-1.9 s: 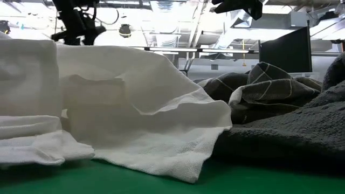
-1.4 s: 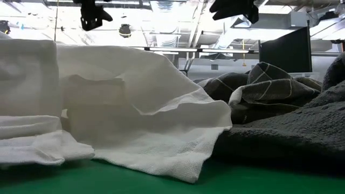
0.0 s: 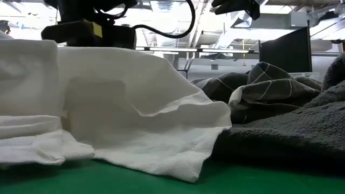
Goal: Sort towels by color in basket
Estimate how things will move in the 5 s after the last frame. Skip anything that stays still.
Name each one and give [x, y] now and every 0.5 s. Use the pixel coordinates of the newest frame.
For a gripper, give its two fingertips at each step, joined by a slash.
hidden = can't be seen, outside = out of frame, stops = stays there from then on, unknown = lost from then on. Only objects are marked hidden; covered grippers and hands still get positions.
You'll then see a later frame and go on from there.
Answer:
white towel: hidden [125, 67] [95, 33] [89, 24] [107, 45] [112, 63] [91, 78] [82, 83] [83, 89] hidden hidden
robot's left gripper: [102, 110]/[100, 110] [136, 29]/[136, 29] outside outside [121, 11]/[121, 11] [113, 34]/[113, 34] [80, 55]/[80, 55] [72, 58]/[72, 58] [85, 64]/[85, 64] [100, 79]/[100, 79] [101, 98]/[101, 98]
robot's right gripper: [212, 13]/[215, 20] [212, 13]/[215, 20] [212, 13]/[215, 20] [210, 8]/[213, 16] [209, 4]/[211, 12] [209, 5]/[212, 13] [209, 5]/[212, 13] [208, 5]/[211, 13] [207, 6]/[210, 14] [206, 5]/[209, 13] outside/[208, 7]

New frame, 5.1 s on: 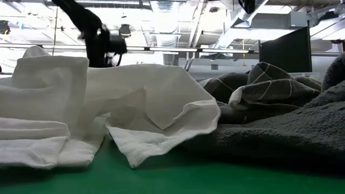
white towel: [100, 110] [100, 110] [100, 110] [100, 110] [100, 110] [100, 110] [100, 110] [100, 115] [105, 100] [109, 52] [77, 36]
robot's left gripper: [97, 100]/[97, 101] [93, 104]/[93, 104] [87, 114]/[92, 115] [87, 95]/[96, 95] [98, 53]/[104, 49] [98, 27]/[95, 10] [72, 38]/[47, 4] [71, 95]/[34, 91] [70, 83]/[70, 83] outside [83, 1]/[83, 1]
robot's right gripper: outside/[208, 6] outside/[209, 4] outside/[209, 4] outside/[209, 3] outside/[209, 3] [205, 1]/[207, 8] outside/[207, 2] outside/[207, 0] outside stops

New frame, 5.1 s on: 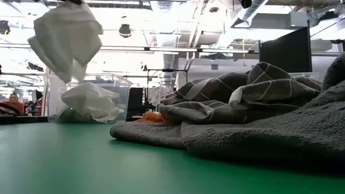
white towel: [90, 103] [90, 103] [90, 103] [90, 105] [90, 106] [89, 109] [89, 110] [89, 111] [86, 110] stops
white towel: [66, 39] [93, 40] [91, 70] [93, 83] [97, 88] [87, 94] [89, 99] [90, 102] [87, 98] [84, 95] [84, 95]
robot's left gripper: [82, 3]/[82, 3] [101, 2]/[101, 2] [92, 37]/[92, 37] [103, 67]/[103, 67] [115, 82]/[115, 82] [99, 91]/[99, 91] [93, 116]/[93, 116] [88, 120]/[90, 120] [92, 98]/[101, 96] [103, 66]/[111, 60] [125, 29]/[128, 17]
robot's right gripper: outside outside outside outside outside outside outside outside outside outside outside/[202, 5]

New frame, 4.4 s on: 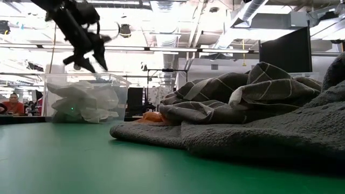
gray checked towel: [243, 96] [243, 96] [243, 96] [243, 96] [243, 96] [241, 91] [236, 78] [226, 63] [232, 48] [254, 38] [272, 51]
gray checked towel: [208, 98] [208, 98] [208, 98] [208, 98] [208, 98] [208, 98] [208, 98] [209, 96] [210, 91] [215, 87] [218, 85]
robot's left gripper: [98, 74]/[107, 70] [121, 34]/[125, 23] [138, 16]/[141, 3] [148, 14]/outside [138, 16]/[141, 4] [122, 13]/[127, 1] [113, 12]/[118, 1] [112, 12]/[118, 3] [112, 14]/[118, 4] stops
robot's right gripper: outside outside/[202, 4] [209, 6]/[211, 14] [204, 22]/[206, 30] [208, 19]/[206, 29] [230, 93]/[216, 94] [220, 68]/[220, 68] outside outside outside [270, 31]/[271, 31]

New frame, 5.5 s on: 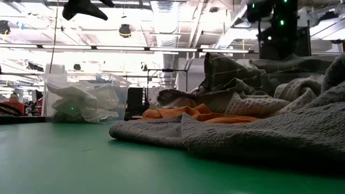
gray checked towel: [288, 77] [291, 82] [291, 89] [291, 88] stops
gray checked towel: [218, 85] [218, 85] [218, 85] [218, 85] [218, 85] [218, 85] [218, 85] [219, 83] [221, 78] [224, 73] [233, 71]
robot's left gripper: [108, 19]/[114, 8] [108, 19]/[113, 8] [108, 19]/[113, 8] [109, 20]/[113, 13] [111, 24]/[119, 19] [114, 35]/[122, 30] [117, 38]/[124, 32] [120, 36]/[127, 29] stops
robot's right gripper: [284, 74]/[285, 74] [272, 94]/[273, 94] [271, 108]/[271, 108] [273, 103]/[278, 102] [249, 60]/[253, 61] [246, 42]/[231, 48] [223, 79]/[209, 80] [213, 111]/[200, 110] [210, 100]/[210, 100] [240, 41]/[240, 41] [275, 46]/[275, 46]

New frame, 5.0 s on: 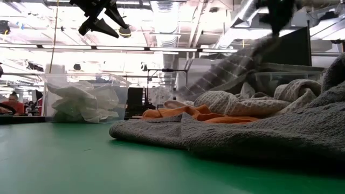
gray checked towel: [290, 86] [290, 86] [290, 86] [290, 86] [290, 86] [290, 86] [290, 86] [287, 88] [286, 91] [283, 94] [281, 95]
gray checked towel: [233, 71] [243, 75] [252, 78] [252, 78] [252, 78] [252, 78] [254, 74] [275, 57] [276, 74] [264, 85] [261, 86]
clear plastic bin: [285, 95] [285, 95] [285, 95] [285, 95] [285, 95] [285, 95] [284, 95] [283, 95] [283, 95] [279, 96] [275, 96]
robot's left gripper: [120, 37]/[127, 29] [119, 37]/[126, 30] [119, 38]/[126, 30] [118, 39]/[125, 32] [118, 40]/[124, 33] [119, 39]/[125, 31] [120, 38]/[125, 31] [126, 31]/[131, 23] [126, 30]/[132, 22] [126, 31]/[131, 23] [124, 32]/[130, 24]
robot's right gripper: [275, 46]/[275, 46] [277, 98]/[277, 98] [282, 86]/[283, 86] [238, 35]/[240, 39] [223, 73]/[218, 72] [233, 107]/[229, 104] [235, 88]/[235, 88] [270, 38]/[271, 38] [289, 79]/[290, 79] [261, 108]/[261, 108] [256, 111]/[256, 111]

